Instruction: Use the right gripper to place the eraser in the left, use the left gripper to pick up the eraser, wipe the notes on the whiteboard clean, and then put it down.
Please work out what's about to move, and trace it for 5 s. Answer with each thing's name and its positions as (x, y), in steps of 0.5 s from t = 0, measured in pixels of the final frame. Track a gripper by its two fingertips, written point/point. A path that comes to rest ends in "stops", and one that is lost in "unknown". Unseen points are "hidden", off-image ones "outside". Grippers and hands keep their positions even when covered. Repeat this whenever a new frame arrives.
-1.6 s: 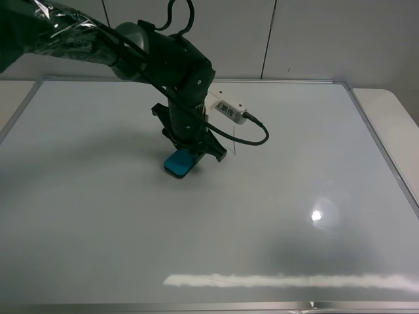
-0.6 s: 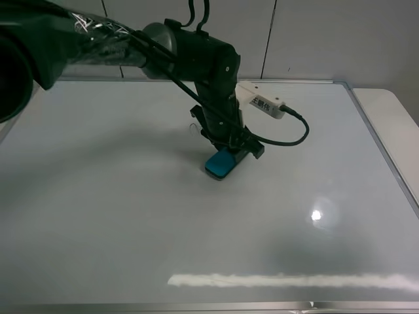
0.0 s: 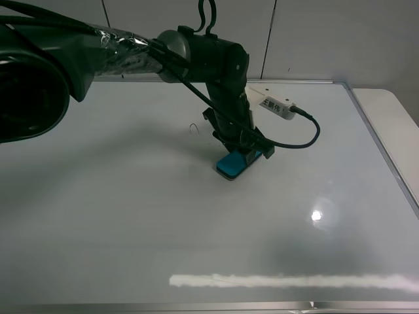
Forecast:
blue whiteboard eraser: (239, 162) (244, 162) (248, 162) (253, 162) (241, 144) (211, 123) (215, 133) (179, 122) (131, 83) (92, 111) (73, 155)
left gripper: (232, 154)/(248, 164) (237, 154)/(253, 164) (241, 153)/(258, 163) (246, 153)/(262, 163) (233, 137)/(250, 144) (202, 118)/(219, 124) (207, 126)/(224, 133) (172, 115)/(189, 123) (122, 75)/(143, 84) (82, 104)/(105, 111) (61, 150)/(84, 154)

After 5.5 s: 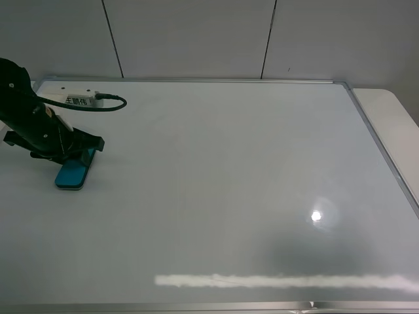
blue whiteboard eraser: (75, 168) (74, 166) (88, 167) (90, 164) (94, 166) (97, 169) stops
left gripper: (64, 164)/(86, 166) (61, 162)/(86, 164) (46, 164)/(98, 167) (40, 156)/(93, 160) (20, 136)/(70, 138) (0, 116)/(47, 118) outside outside outside outside outside

